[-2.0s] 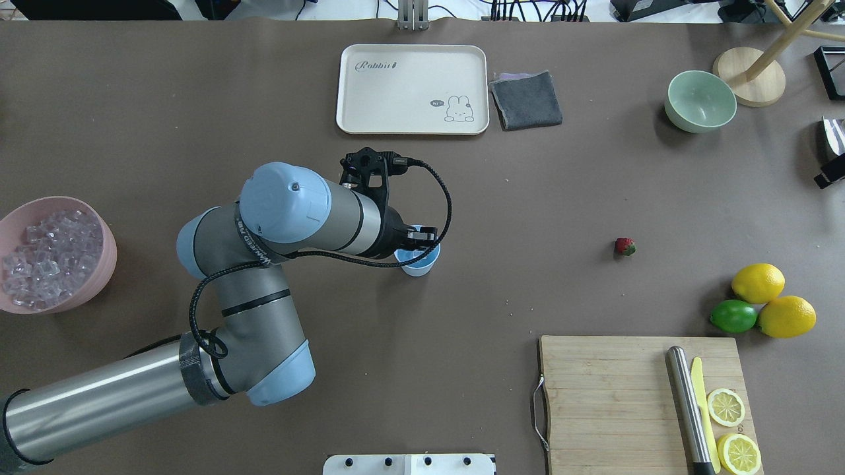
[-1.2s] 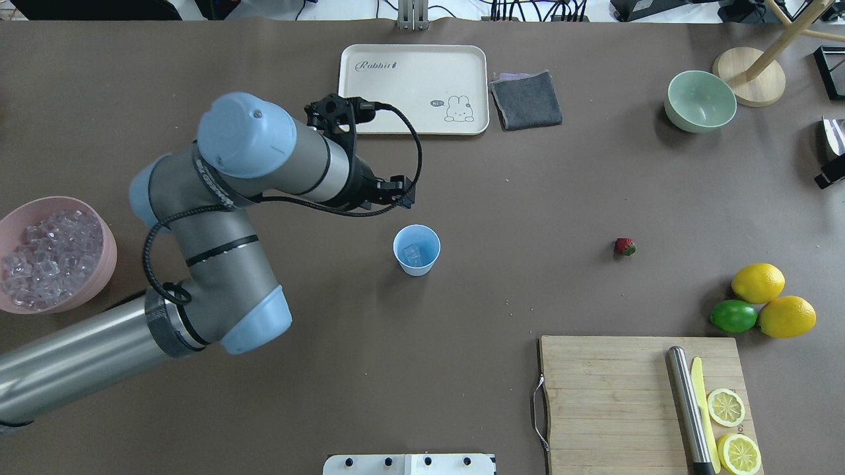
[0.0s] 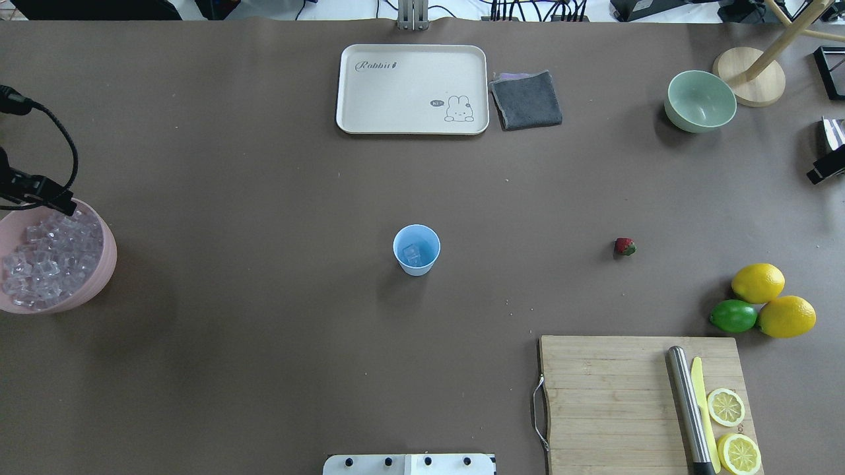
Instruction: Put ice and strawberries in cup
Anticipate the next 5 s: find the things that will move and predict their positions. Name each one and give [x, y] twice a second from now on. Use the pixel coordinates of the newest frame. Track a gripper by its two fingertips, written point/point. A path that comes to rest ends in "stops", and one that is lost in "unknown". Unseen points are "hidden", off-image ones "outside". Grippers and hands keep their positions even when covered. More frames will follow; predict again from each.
clear ice cube: [58, 270] [58, 270] [58, 270] [58, 270] [58, 270] hidden hidden [41, 263] hidden hidden [205, 163]
robot's left gripper: [25, 195]/[73, 207] outside/[35, 241] [17, 254]/[63, 259] [22, 259]/[64, 263] [27, 261]/[64, 264] [33, 265]/[64, 268] [36, 267]/[61, 270] [41, 267]/[54, 269] [3, 233]/[17, 235] [21, 163]/[36, 165] [188, 152]/[200, 151]

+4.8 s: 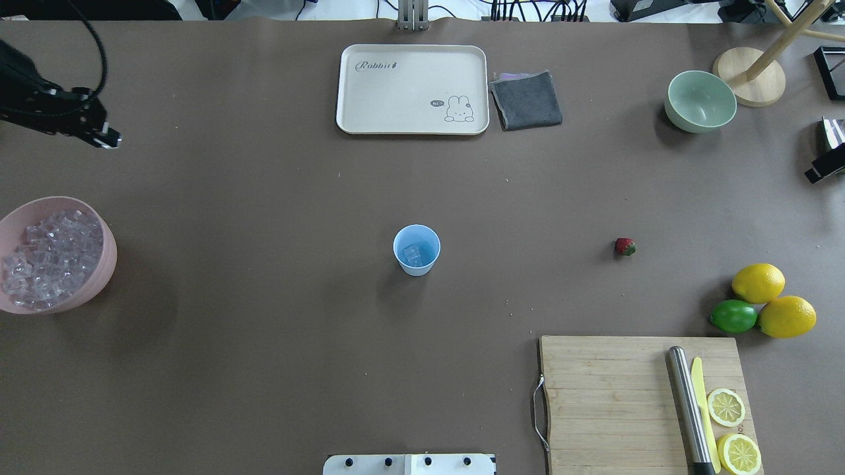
clear ice cube: [112, 142] [301, 189] [413, 237] [434, 243] [427, 243] [418, 244] [413, 246] stops
robot's left gripper: [94, 142]/[108, 141] [304, 189]/[316, 188] [404, 238]/[416, 238] [426, 242]/[438, 242] [415, 243]/[427, 243] [409, 244]/[421, 243] [394, 236]/[423, 234] [374, 224]/[422, 218] [298, 183]/[349, 177] [205, 156]/[255, 153] [179, 147]/[228, 144]
robot's right gripper: [810, 177]/outside [808, 175]/outside [811, 177]/outside [808, 176]/outside [809, 176]/outside [808, 175]/outside [806, 166]/outside [800, 144]/outside [739, 164]/[783, 142] [667, 195]/[709, 175] [616, 226]/[659, 210]

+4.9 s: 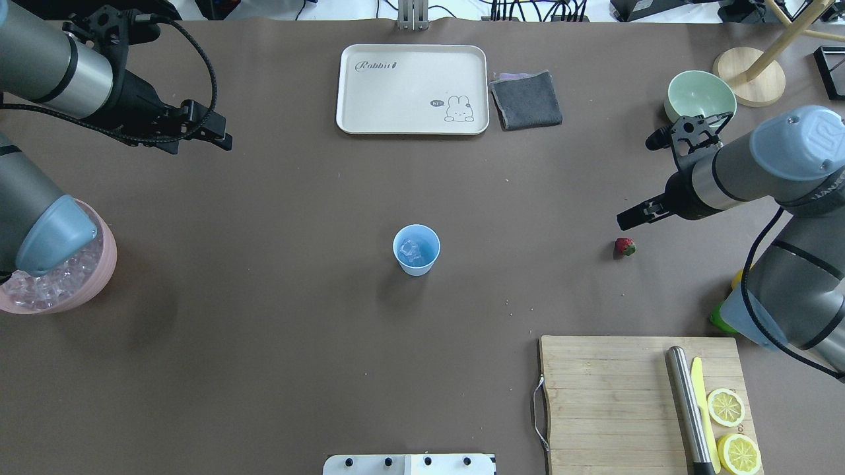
red strawberry: [625, 247] [625, 247] hidden hidden [618, 222] [551, 199] hidden hidden [413, 248] [412, 259] [412, 259]
robot's left gripper: [180, 147]/[229, 144] [178, 147]/[228, 144] [178, 147]/[228, 144] [178, 147]/[227, 144] [176, 146]/[225, 143] [101, 130]/[151, 133] outside outside stops
robot's right gripper: [620, 222]/[663, 206] [611, 239]/[653, 222] [607, 252]/[648, 235] [614, 249]/[631, 242] [612, 230]/[627, 224] [530, 203]/[546, 199] [419, 227]/[437, 223] [392, 241]/[411, 236] [398, 247]/[417, 242] [394, 244]/[438, 232] [406, 211]/[456, 197]

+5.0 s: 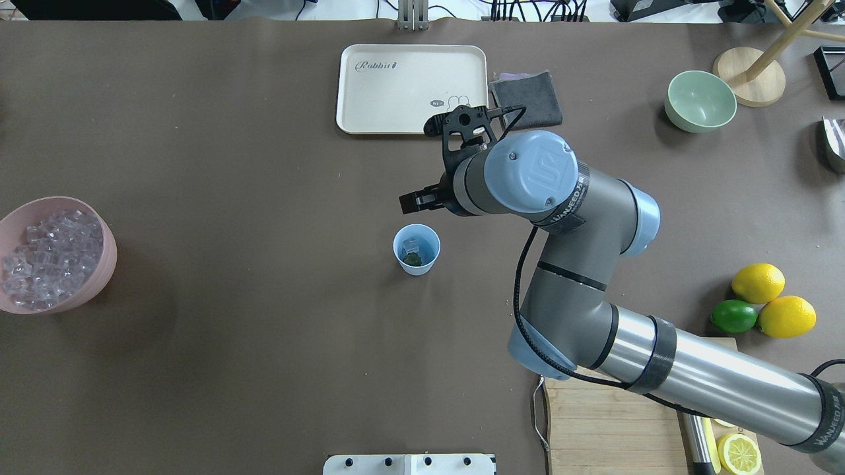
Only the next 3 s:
robot's right gripper: [409, 205]/[458, 192] [483, 158]/[532, 150] [686, 137]/[736, 119] [810, 157]/outside outside outside outside

